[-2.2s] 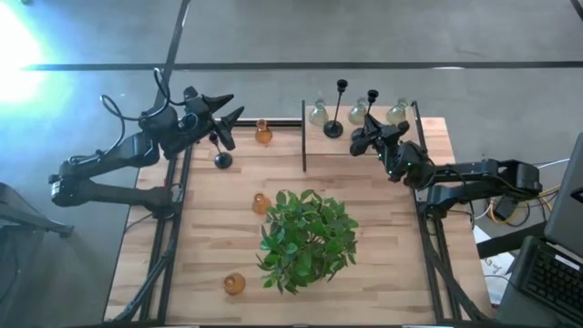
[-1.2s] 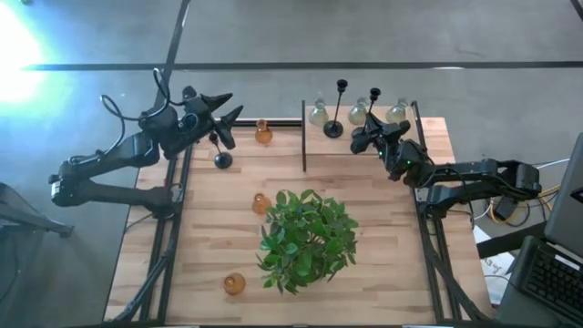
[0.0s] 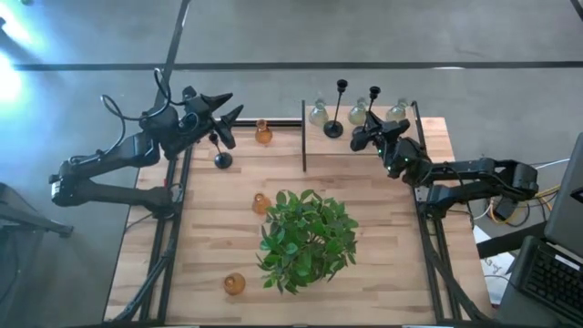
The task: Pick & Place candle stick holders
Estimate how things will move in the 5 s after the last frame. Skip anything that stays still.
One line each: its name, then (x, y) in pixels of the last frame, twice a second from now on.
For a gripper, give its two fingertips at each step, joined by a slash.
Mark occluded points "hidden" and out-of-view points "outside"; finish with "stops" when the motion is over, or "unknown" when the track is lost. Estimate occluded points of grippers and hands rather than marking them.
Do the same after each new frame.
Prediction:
robot's left gripper: (233, 93)/(243, 104) (233, 93)/(243, 104) (233, 93)/(243, 104) (233, 93)/(243, 104) (233, 94)/(243, 104) (233, 94)/(243, 104) (233, 94)/(243, 104) (233, 96)/(243, 106) (234, 99)/(244, 110) (230, 120)/(239, 131) (209, 143)/(219, 148)
robot's right gripper: (367, 111)/(367, 111) (367, 110)/(367, 110) (366, 110)/(366, 110) (366, 110)/(366, 110) (366, 109)/(366, 109) (364, 110)/(366, 109) (364, 110)/(370, 107) (372, 115)/(381, 111) (377, 132)/(382, 126) (383, 150)/(384, 149) (384, 150)/(384, 150)

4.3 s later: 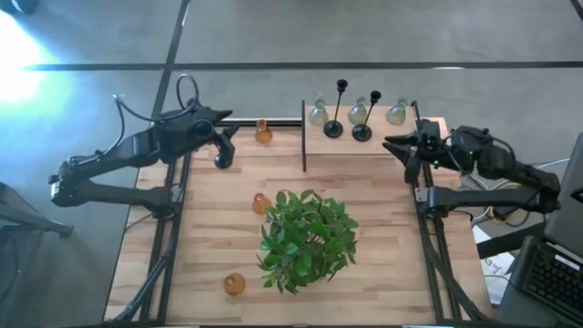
black candlestick holder: (220, 152) (220, 152) (220, 152) (220, 152) (220, 152) (220, 152) (220, 152) (220, 152) (224, 143) (230, 129) (233, 104)
robot's left gripper: (233, 111)/(242, 121) (216, 134)/(226, 142) (205, 154)/(215, 154) (214, 162)/(224, 165) (220, 157)/(228, 161) (210, 150)/(219, 153) (211, 146)/(220, 149) (214, 144)/(223, 146) (218, 143)/(218, 144) (231, 122)/(232, 123) (230, 91)/(231, 91)
robot's right gripper: (382, 144)/(384, 140) (384, 152)/(384, 152) (383, 151)/(383, 151) (392, 139)/(392, 139) (402, 122)/(402, 122) (404, 121)/(404, 121) (404, 120)/(404, 120) (405, 117)/(405, 117) (405, 117)/(405, 117) (400, 120)/(401, 120) (371, 130)/(371, 130)

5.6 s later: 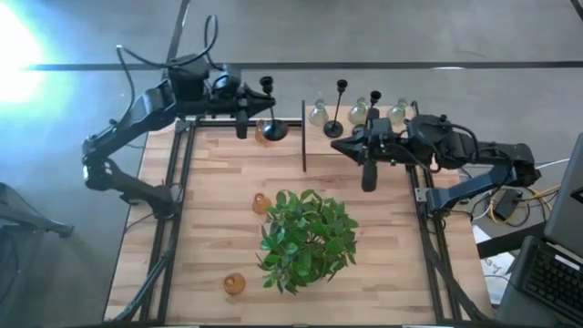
black candlestick holder: (272, 112) (296, 121) (308, 128) (318, 125) (329, 116) (373, 121) (406, 138) (410, 142) (404, 145) (408, 142) (386, 153)
robot's left gripper: (275, 100)/(275, 101) (303, 112)/(303, 113) (314, 117)/(314, 118) (315, 119)/(315, 120) (309, 101)/(309, 113) (256, 74)/(264, 87) (233, 77)/(243, 87) (234, 83)/(245, 92) stops
robot's right gripper: (333, 144)/(333, 144) (319, 139)/(321, 130) (310, 131)/(314, 119) (309, 125)/(309, 123) (326, 112)/(326, 112) (396, 113)/(396, 113) (407, 133)/(407, 133) (412, 136)/(412, 136) (403, 139)/(403, 139) (409, 137)/(409, 137) (381, 150)/(381, 150)

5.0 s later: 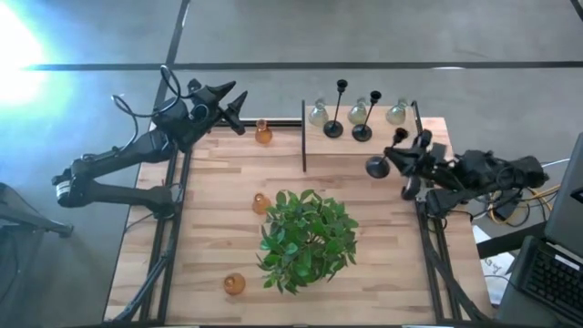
black candlestick holder: (386, 155) (382, 128) (387, 123) (393, 122) stops
robot's right gripper: (384, 151)/(384, 150) (377, 122)/(377, 122) (386, 115)/(386, 115) (392, 117)/(392, 117) (397, 118)/(397, 118) (395, 117)/(395, 117) (395, 117)/(395, 116) (394, 117)/(396, 116) (392, 117)/(397, 116) (391, 116)/(400, 113) (397, 125)/(409, 121)

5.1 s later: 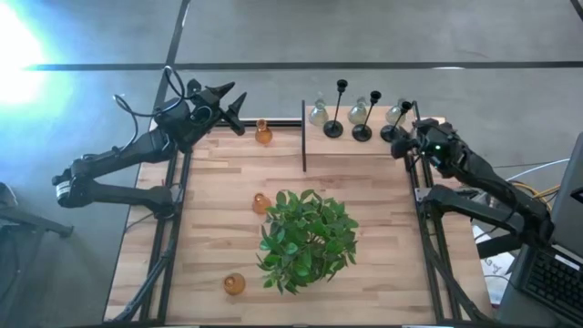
robot's left gripper: (235, 82)/(246, 92) (231, 88)/(242, 97) (244, 127)/(252, 136) (255, 130)/(258, 140) (261, 122)/(263, 131) (255, 132)/(259, 138) (254, 133)/(259, 138) (260, 127)/(266, 133) (263, 122)/(269, 127) stops
robot's right gripper: (400, 128)/(411, 124) (406, 146)/(412, 143) (416, 137)/(417, 135) (408, 137)/(409, 136) (404, 138)/(405, 137) (408, 138)/(409, 137) (413, 123)/(414, 121) (414, 120)/(416, 119) stops

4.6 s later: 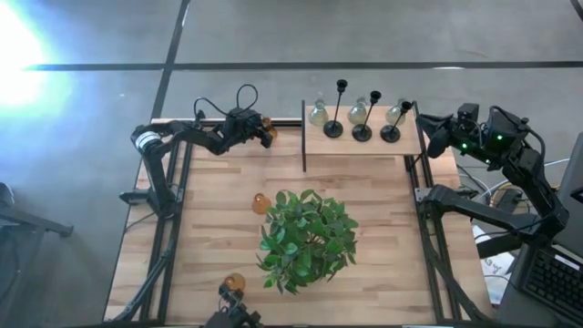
amber glass vase: (269, 130) (268, 130) (268, 128) (268, 118) (277, 114) (294, 120) (312, 127) (318, 133) stops
robot's left gripper: (265, 120)/(272, 125) (266, 120)/(272, 125) (268, 118)/(272, 122) (267, 108)/(271, 112) (272, 100)/(275, 106) (299, 111)/(300, 118) (317, 117)/(318, 124) (324, 124)/(324, 131) (323, 127)/(324, 134) stops
robot's right gripper: (415, 118)/(417, 117) (415, 118)/(418, 117) (414, 121)/(416, 119) (437, 138)/(438, 136) (449, 143)/(451, 140) stops

